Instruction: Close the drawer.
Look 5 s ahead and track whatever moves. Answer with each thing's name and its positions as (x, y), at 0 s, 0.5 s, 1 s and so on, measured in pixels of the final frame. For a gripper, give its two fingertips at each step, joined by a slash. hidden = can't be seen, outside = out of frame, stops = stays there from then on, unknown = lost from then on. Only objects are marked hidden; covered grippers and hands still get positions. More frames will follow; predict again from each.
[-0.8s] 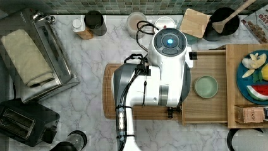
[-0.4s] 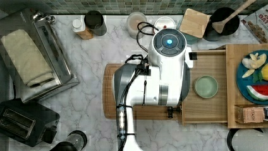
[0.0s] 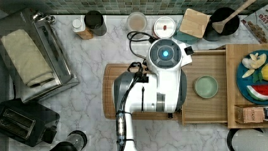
wooden drawer with black handle: (202, 87) (202, 87) (202, 87) (202, 87) (202, 87) (207, 87) (217, 87) (234, 86) (243, 86) (246, 86) (246, 86)
small green bowl: (206, 87) (206, 87) (206, 87) (206, 87) (206, 87) (210, 87) (220, 87) hidden hidden hidden hidden
gripper: (161, 70)/(157, 69) (154, 76)/(150, 76) (147, 71)/(144, 72) (147, 79)/(144, 79) (152, 85)/(148, 85) (166, 88)/(163, 88) (182, 88)/(178, 88) (199, 87)/(195, 88) (210, 86)/(207, 86) stops

